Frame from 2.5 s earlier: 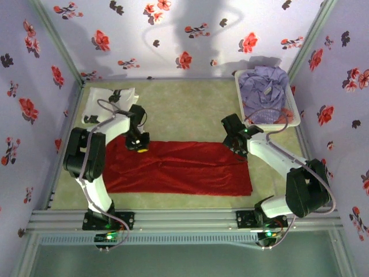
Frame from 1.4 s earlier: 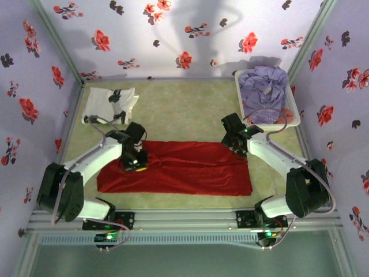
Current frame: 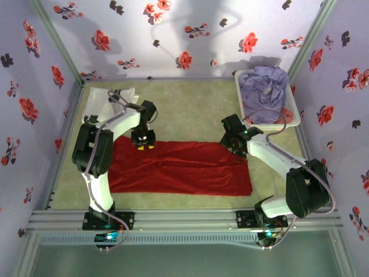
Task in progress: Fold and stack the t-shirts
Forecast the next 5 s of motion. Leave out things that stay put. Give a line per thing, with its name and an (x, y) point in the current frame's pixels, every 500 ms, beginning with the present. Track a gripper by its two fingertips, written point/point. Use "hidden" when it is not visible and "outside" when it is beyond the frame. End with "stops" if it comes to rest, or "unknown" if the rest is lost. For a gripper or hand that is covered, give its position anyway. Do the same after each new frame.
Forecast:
robot's left gripper: (144, 148)/(150, 147) (146, 153)/(147, 153) (145, 155)/(146, 155) (148, 179)/(154, 178) (137, 164)/(144, 161) (140, 158)/(141, 157) (139, 171)/(140, 171) (138, 179)/(139, 179) (132, 168)/(132, 168) (130, 180)/(130, 180) (129, 168)/(129, 168)
robot's right gripper: (226, 143)/(237, 149) (226, 143)/(237, 149) (227, 143)/(238, 149) (229, 149)/(239, 155) (226, 149)/(237, 155) (225, 148)/(236, 154) (224, 148)/(235, 154) (223, 147)/(234, 153) (223, 147)/(234, 153) (222, 148)/(233, 153) (221, 155)/(228, 158)

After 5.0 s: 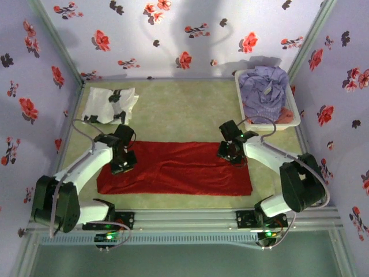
red t-shirt: (175, 167) (175, 167) (183, 160) (192, 153) (197, 149) (197, 149) (197, 145) (192, 143) (192, 143) (193, 141) (194, 139)
robot's left gripper: (129, 168)/(129, 168) (134, 172)/(135, 172) (148, 154)/(148, 154) (167, 121)/(167, 121) (155, 121)/(156, 121) (153, 128)/(154, 128) (156, 113)/(156, 113) (154, 99)/(154, 99) (171, 123)/(171, 122) (172, 115)/(172, 115) (182, 106)/(182, 106)
robot's right gripper: (221, 155)/(228, 158) (227, 164)/(227, 164) (234, 168)/(234, 168) (233, 170)/(233, 170) (229, 171)/(230, 171) (229, 176)/(229, 176) (220, 177)/(220, 177) (207, 171)/(208, 172) (220, 181)/(221, 181) (219, 183)/(219, 183) (205, 175)/(206, 176)

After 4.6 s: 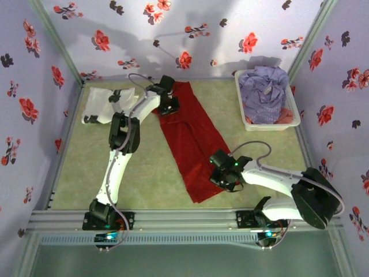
red t-shirt: (193, 140) (194, 139) (194, 139) (191, 139) (181, 139) stops
robot's left gripper: (175, 111)/(175, 111) (181, 105)/(182, 105) (176, 118)/(177, 118) (174, 118)/(174, 118) (175, 116)/(176, 116) (161, 122)/(163, 121) (152, 151)/(158, 150) (147, 186)/(154, 184) (154, 188)/(158, 187) (159, 191)/(159, 191) (160, 196)/(161, 196)
robot's right gripper: (216, 183)/(216, 183) (207, 174)/(207, 174) (211, 174)/(211, 174) (199, 178)/(200, 178) (179, 178)/(179, 178) (190, 162)/(200, 166) (211, 182)/(220, 186) (206, 183)/(214, 188) (204, 187)/(211, 190) (208, 188)/(208, 188) (214, 193)/(215, 193)

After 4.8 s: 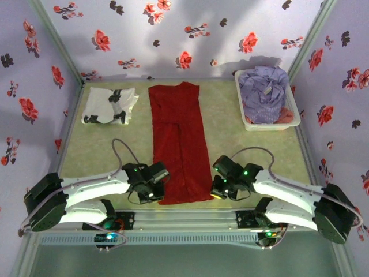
red t-shirt: (180, 144) (179, 137) (178, 130) (178, 123) stops
robot's left gripper: (159, 199)/(159, 199) (160, 175)/(160, 174) (156, 144)/(156, 143) (155, 135)/(155, 135) (154, 131)/(156, 130) (151, 125)/(155, 122) (159, 140)/(159, 140) (164, 113)/(164, 113) (152, 139)/(160, 135) (149, 165)/(157, 161) (155, 158)/(159, 155)
robot's right gripper: (213, 194)/(214, 194) (216, 174)/(216, 174) (207, 133)/(207, 133) (205, 129)/(205, 129) (204, 125)/(208, 127) (206, 124)/(212, 127) (200, 134)/(201, 134) (196, 116)/(197, 117) (204, 131)/(212, 134) (205, 154)/(215, 158) (203, 151)/(211, 154)

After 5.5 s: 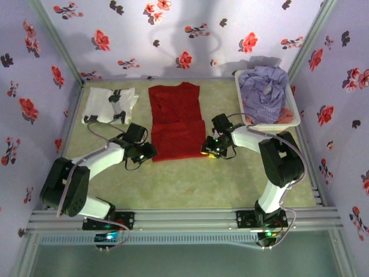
red t-shirt: (178, 122) (178, 122) (178, 122) (180, 136) (182, 151) (182, 142) (182, 134) (181, 131) (180, 129) stops
robot's left gripper: (149, 157)/(155, 154) (151, 160)/(156, 157) (154, 158)/(155, 158) (153, 175)/(153, 175) (150, 188)/(151, 188) (151, 150)/(151, 150) (150, 129)/(151, 129) (152, 117)/(152, 117) (148, 114)/(148, 114) (138, 113)/(144, 107) (159, 124)/(160, 124)
robot's right gripper: (203, 152)/(209, 155) (205, 152)/(206, 153) (206, 153)/(206, 153) (209, 170)/(209, 170) (214, 183)/(214, 183) (213, 147)/(213, 147) (207, 127)/(208, 127) (205, 114)/(205, 114) (201, 108)/(201, 108) (193, 100)/(202, 107) (194, 120)/(197, 121)

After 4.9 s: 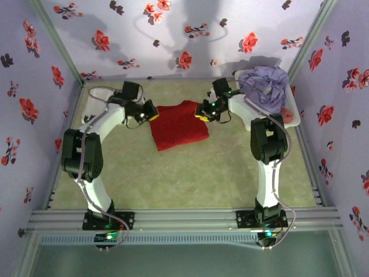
red t-shirt: (178, 125) (180, 133) (182, 141) (184, 148) (184, 148) (184, 148) (185, 146) (188, 143) (190, 140) (189, 138) (187, 137)
robot's left gripper: (156, 115)/(157, 114) (162, 139)/(162, 139) (162, 153)/(162, 153) (155, 139)/(160, 137) (152, 140)/(159, 137) (154, 134)/(160, 131) (158, 135)/(158, 135) (160, 130)/(161, 130) (169, 137)/(169, 137) (164, 110)/(164, 110) (155, 122)/(155, 122)
robot's right gripper: (196, 116)/(200, 118) (190, 131)/(192, 131) (198, 155)/(200, 155) (212, 126)/(220, 128) (206, 126)/(215, 127) (205, 131)/(210, 132) (207, 131)/(207, 131) (207, 120)/(207, 120) (205, 117)/(206, 117) (205, 120)/(206, 120) (206, 120)/(207, 120)

